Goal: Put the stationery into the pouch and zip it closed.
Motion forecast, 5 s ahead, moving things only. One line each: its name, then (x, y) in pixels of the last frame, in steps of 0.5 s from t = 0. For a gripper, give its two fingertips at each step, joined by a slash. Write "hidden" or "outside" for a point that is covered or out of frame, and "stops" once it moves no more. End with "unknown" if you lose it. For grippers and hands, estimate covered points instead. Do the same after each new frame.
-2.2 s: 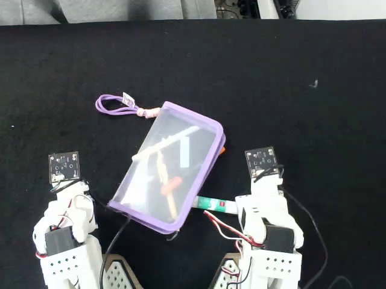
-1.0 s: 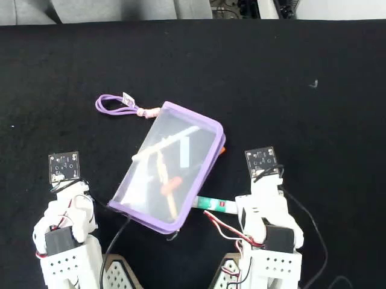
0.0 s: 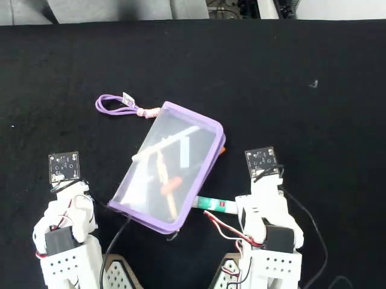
right gripper: (250, 182)/(258, 181) (250, 182)/(258, 181) (250, 182)/(258, 181) (250, 182)/(258, 181) (250, 182)/(258, 181) (250, 182)/(258, 181) (247, 182)/(254, 180) (245, 182)/(252, 180) (222, 159)/(231, 155) (194, 130)/(205, 123) (173, 103)/(188, 93)

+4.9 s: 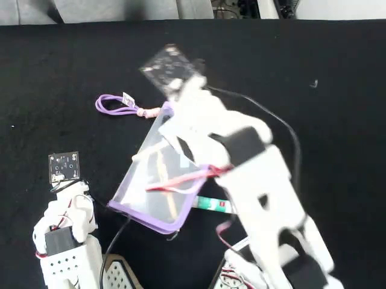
left gripper: (72, 189)/(79, 188) (72, 189)/(79, 188) (72, 189)/(79, 188) (69, 182)/(79, 180) (61, 165)/(80, 162) (53, 149)/(80, 143) (57, 127)/(86, 121) (80, 99)/(101, 95) (85, 98)/(106, 92) (87, 98)/(110, 92) (88, 101)/(110, 94)
right gripper: (171, 107)/(185, 98) (179, 89)/(200, 73) (187, 72)/(216, 48) (203, 63)/(235, 37) (233, 66)/(257, 49) (264, 70)/(279, 61) (282, 72)/(293, 68) stops

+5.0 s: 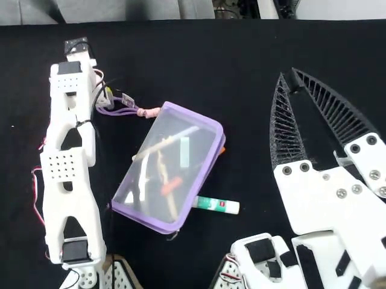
purple mesh zipper pouch: (168, 168) (168, 168) (160, 160) (148, 146) (129, 153) (80, 130) (123, 126) (127, 106) (101, 105) (111, 101) (114, 108)
left gripper: (88, 101)/(110, 94) (92, 99)/(105, 96) (89, 65)/(97, 64) (80, 10)/(87, 7) outside outside outside outside outside outside outside
right gripper: (282, 72)/(293, 68) (282, 72)/(293, 68) (282, 72)/(293, 68) (282, 72)/(293, 68) (290, 87)/(311, 82) (299, 141)/(352, 128) (183, 148)/(217, 100) (138, 171)/(170, 117) (126, 153)/(158, 106) (131, 125)/(164, 89) (117, 120)/(148, 88)

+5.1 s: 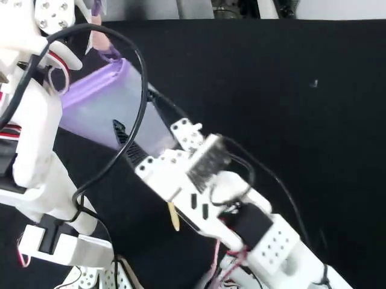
purple mesh zipper pouch: (115, 110) (122, 106) (123, 107) (125, 109) (113, 107) (111, 103) (151, 93) (202, 99) (212, 109) (206, 97) (195, 87)
left gripper: outside outside outside outside outside outside outside outside outside (35, 11)/(42, 12) (60, 29)/(67, 28)
right gripper: (113, 120)/(144, 89) (110, 112)/(139, 78) (112, 98)/(138, 65) (112, 92)/(132, 65) (108, 92)/(122, 74) (112, 91)/(123, 79) (150, 87)/(164, 72) (185, 96)/(204, 75) (189, 102)/(208, 80) (185, 95)/(204, 73) (183, 93)/(201, 69)

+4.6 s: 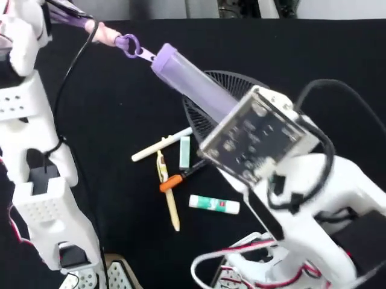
purple mesh zipper pouch: (204, 93) (192, 86) (207, 86) (226, 94) (240, 102) (240, 102) (277, 129) (264, 111) (255, 101) stops
left gripper: (35, 11)/(42, 12) (66, 33)/(73, 32) (98, 59)/(105, 57) (115, 48)/(128, 49) (113, 15)/(143, 20) (68, 0)/(124, 0) outside (69, 15)/(95, 27) (102, 31)/(120, 41) (132, 58)/(145, 70) (132, 95)/(163, 111)
right gripper: (183, 93)/(203, 72) (182, 93)/(201, 69) (197, 95)/(218, 70) (210, 99)/(234, 75) (219, 104)/(244, 81) (219, 104)/(244, 80) (256, 137)/(292, 114) (245, 123)/(282, 103) (238, 114)/(275, 96) (240, 116)/(277, 99) (240, 116)/(277, 99)

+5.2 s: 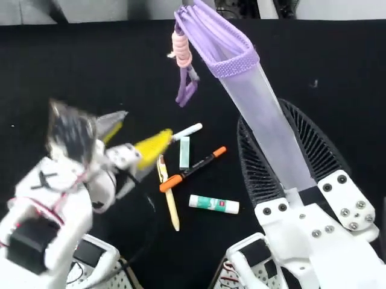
purple mesh zipper pouch: (256, 103) (256, 103) (256, 103) (256, 103) (256, 103) (256, 103) (252, 100) (230, 87) (127, 132) (87, 128) (118, 136)
left gripper: (128, 112)/(172, 130) (151, 108)/(188, 125) (160, 99)/(191, 113) (168, 89)/(193, 100) (170, 76)/(195, 85) (165, 72)/(186, 79) (149, 70)/(156, 71) (75, 45)/(83, 45) (0, 41)/(0, 36) outside outside
right gripper: (240, 116)/(277, 99) (240, 116)/(277, 99) (240, 116)/(277, 99) (240, 116)/(277, 99) (240, 116)/(277, 99) (240, 116)/(277, 99) (236, 113)/(273, 96) (216, 101)/(250, 83) (119, 155)/(138, 128) (107, 159)/(122, 125) (127, 138)/(152, 101)

